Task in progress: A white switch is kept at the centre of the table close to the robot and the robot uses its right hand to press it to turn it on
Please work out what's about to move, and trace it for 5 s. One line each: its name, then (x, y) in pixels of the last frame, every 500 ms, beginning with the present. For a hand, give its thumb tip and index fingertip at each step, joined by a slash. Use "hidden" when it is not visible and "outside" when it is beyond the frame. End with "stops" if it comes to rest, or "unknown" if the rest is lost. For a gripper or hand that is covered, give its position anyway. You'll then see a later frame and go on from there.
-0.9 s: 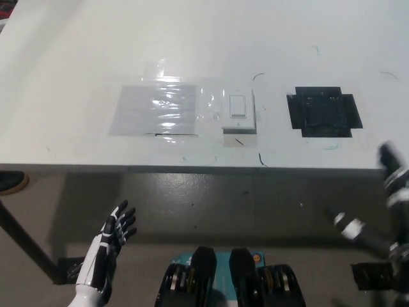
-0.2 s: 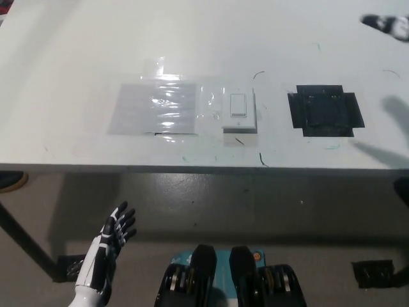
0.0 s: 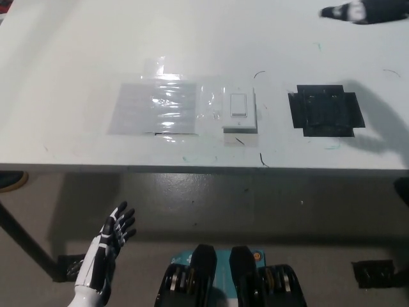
left hand: (111, 217)/(125, 203) (110, 217)/(125, 201) (109, 216)/(125, 199) (109, 214)/(125, 197) (109, 213)/(125, 196) (108, 212)/(125, 194) (108, 211)/(125, 194) (108, 210)/(125, 192) (107, 216)/(124, 199) (107, 220)/(123, 203) (107, 221)/(123, 204)
right hand: (321, 13)/(342, 0) (289, 64)/(280, 15) (263, 103)/(235, 37) (248, 122)/(216, 63) (245, 137)/(211, 82) (249, 153)/(217, 101) (252, 160)/(220, 109) (253, 162)/(220, 111) (255, 164)/(221, 113) (256, 170)/(220, 120) (255, 153)/(219, 100)

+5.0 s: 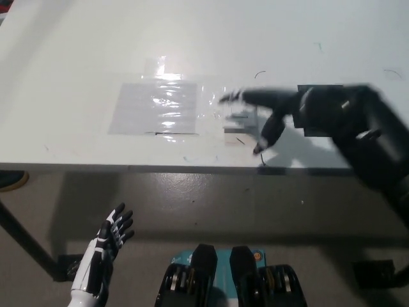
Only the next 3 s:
left hand: (107, 221)/(123, 204) (107, 221)/(123, 203) (107, 216)/(123, 198) (106, 215)/(125, 197) (106, 213)/(125, 194) stops
right hand: (255, 153)/(219, 100) (307, 52)/(329, 0) (325, 203)/(343, 97) (304, 246)/(329, 170) (292, 270)/(325, 211) (293, 265)/(330, 206) (293, 263)/(331, 204)

